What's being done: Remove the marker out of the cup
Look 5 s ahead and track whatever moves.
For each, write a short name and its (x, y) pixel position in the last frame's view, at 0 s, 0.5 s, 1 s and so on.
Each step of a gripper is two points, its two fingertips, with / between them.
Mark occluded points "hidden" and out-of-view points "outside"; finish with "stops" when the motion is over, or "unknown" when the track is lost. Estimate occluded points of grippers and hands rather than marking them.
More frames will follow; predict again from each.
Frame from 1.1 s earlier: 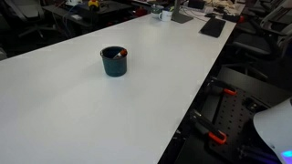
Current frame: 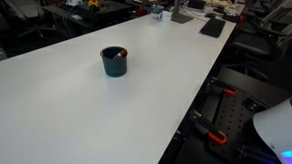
gripper: (145, 4)/(130, 2) (144, 5)/(130, 4) (137, 9)/(129, 12) (117, 23)/(113, 26) (118, 37)/(116, 39) (119, 40)/(114, 44) (116, 40)/(110, 45) (116, 43)/(109, 48) (119, 47)/(112, 53) (118, 48)/(112, 53) (117, 51)/(112, 56)

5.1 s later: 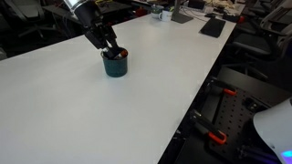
orange marker: (117, 59) (117, 59) (118, 59) (119, 60) (120, 60) (119, 50) (121, 30) (123, 26) (128, 33) (132, 40) (136, 48)
gripper: (117, 51)/(112, 56) (122, 51)/(116, 56) (123, 52)/(119, 56) (125, 55)/(122, 58) (125, 56)/(123, 57) (125, 48)/(123, 48) (128, 25)/(125, 25) (129, 24)/(125, 25) (133, 37)/(130, 39) (137, 42)/(134, 44) (140, 49)/(137, 50)

